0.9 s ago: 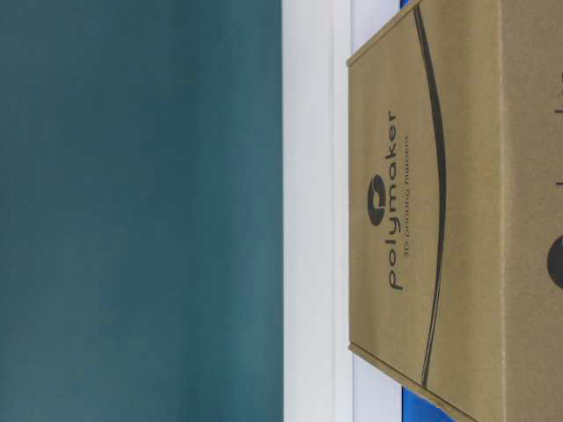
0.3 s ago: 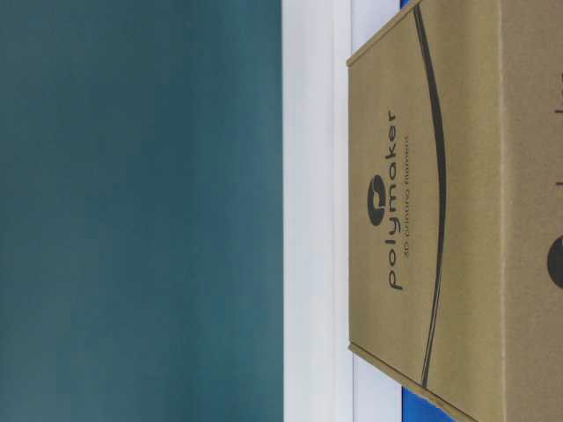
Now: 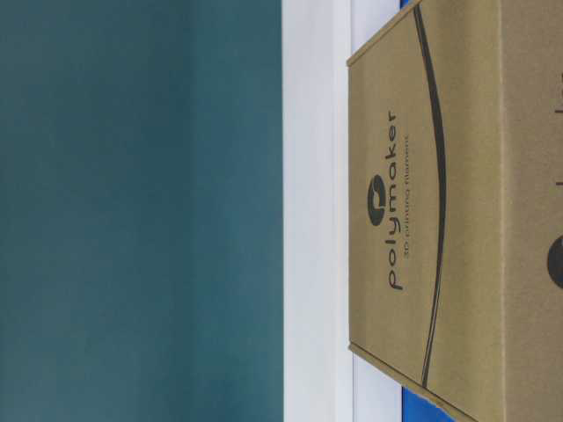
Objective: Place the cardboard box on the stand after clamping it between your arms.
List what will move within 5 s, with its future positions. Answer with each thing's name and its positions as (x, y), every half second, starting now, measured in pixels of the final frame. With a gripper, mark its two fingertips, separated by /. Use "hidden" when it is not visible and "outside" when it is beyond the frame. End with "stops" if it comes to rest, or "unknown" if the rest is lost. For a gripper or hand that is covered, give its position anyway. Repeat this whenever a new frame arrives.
brown cardboard box: (471, 204) (471, 204) (471, 204) (471, 204) (471, 205) (440, 205) (308, 199) (195, 194) (221, 193) (241, 189) (249, 187)
left gripper: outside outside outside outside (436, 385)/(469, 409) (391, 380)/(418, 405) (267, 377)/(280, 403) (187, 373)/(194, 396) (214, 360)/(222, 382) (234, 345)/(244, 366) (234, 337)/(243, 352)
right gripper: outside outside outside outside (435, 28)/(459, 10) (396, 28)/(417, 9) (339, 19)/(352, 3) outside (213, 26)/(222, 8) (241, 41)/(250, 25) (256, 57)/(264, 43)

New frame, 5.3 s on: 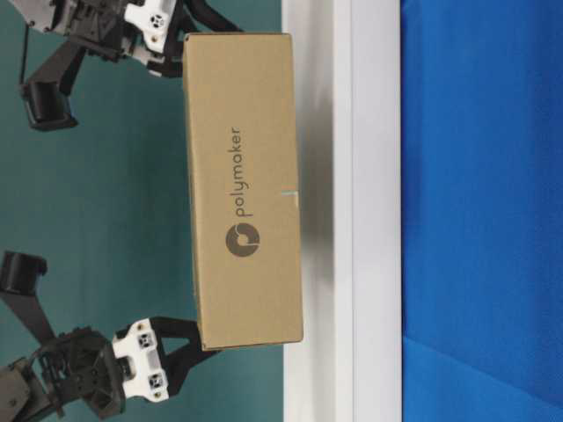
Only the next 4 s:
brown cardboard box: (245, 190) (251, 206) (265, 204) (275, 202) (279, 205) stops
left gripper: (226, 331)/(231, 342) (240, 325)/(248, 337) (253, 320)/(261, 332) (259, 320)/(267, 331) (256, 325)/(263, 335) (256, 337)/(263, 346) (236, 362)/(243, 368) (164, 403)/(170, 410) outside
right gripper: (250, 61)/(258, 47) (258, 89)/(265, 78) (270, 91)/(278, 81) (281, 90)/(289, 79) (287, 90)/(295, 79) (283, 85)/(290, 76) (263, 68)/(269, 59) (217, 23)/(226, 13) outside

